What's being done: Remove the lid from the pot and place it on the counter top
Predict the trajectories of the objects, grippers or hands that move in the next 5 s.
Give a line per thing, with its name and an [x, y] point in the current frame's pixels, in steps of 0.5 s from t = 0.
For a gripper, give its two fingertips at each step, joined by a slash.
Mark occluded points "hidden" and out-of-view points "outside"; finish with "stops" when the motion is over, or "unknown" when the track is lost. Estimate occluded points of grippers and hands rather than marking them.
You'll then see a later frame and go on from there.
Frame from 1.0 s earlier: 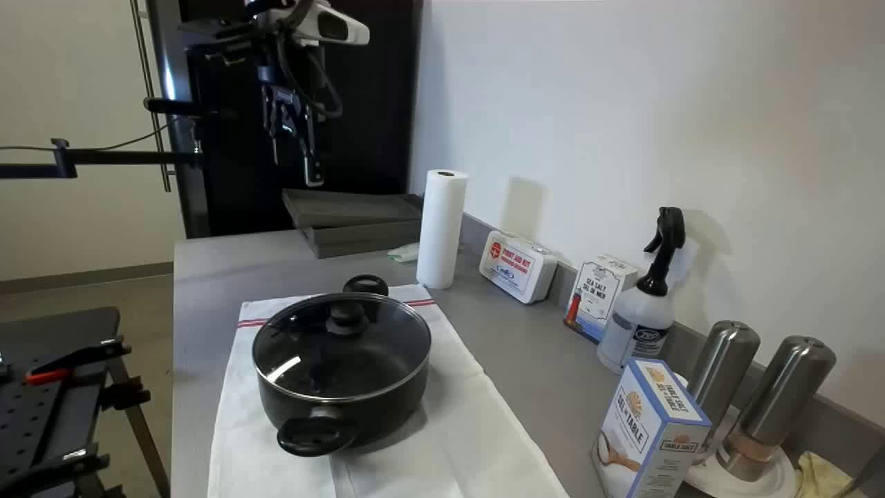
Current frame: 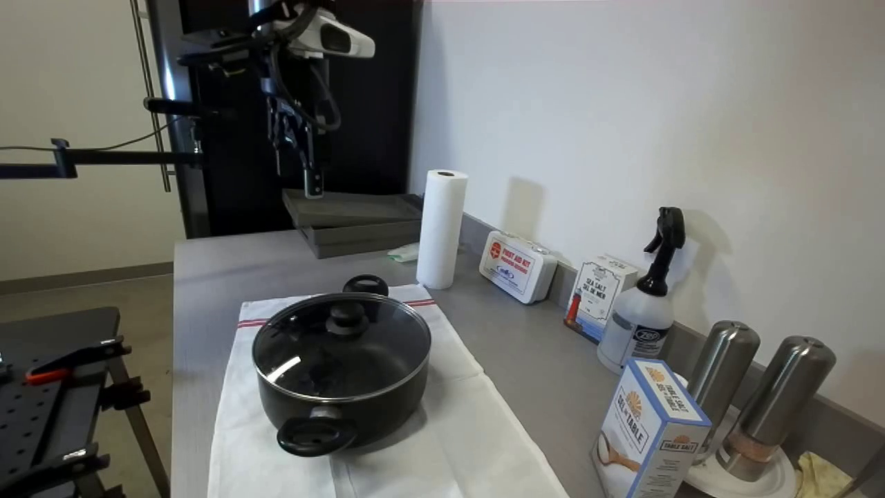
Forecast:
glass pot lid with black knob: [342, 344] [342, 344] [342, 344] [342, 344] [342, 344] [343, 344] [343, 343] [332, 329] [319, 300] [304, 276] [288, 273]
gripper: [315, 199]/[290, 179] [323, 241]/[306, 219] [329, 289]/[318, 261] [336, 320]/[327, 289] [342, 334]/[333, 302] [344, 332]/[339, 315] [343, 332]/[339, 315] [334, 317]/[329, 301] [320, 288]/[312, 276] [309, 261]/[298, 253] [292, 256]/[278, 251]

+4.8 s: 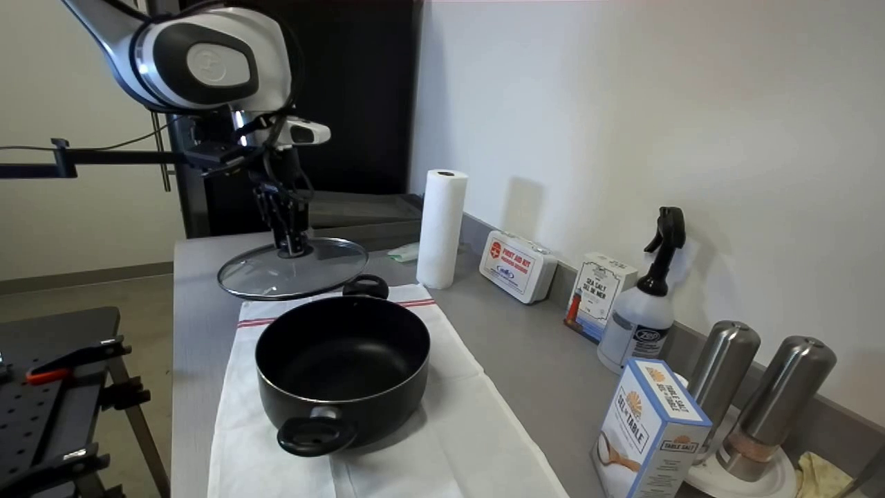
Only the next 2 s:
glass pot lid with black knob: [292, 267] [281, 281] [288, 298] [297, 310] [307, 311]
gripper: [298, 255]/[285, 248] [287, 268]/[272, 262] [290, 291]/[275, 284] [306, 302]/[292, 295] [314, 303]/[299, 294]

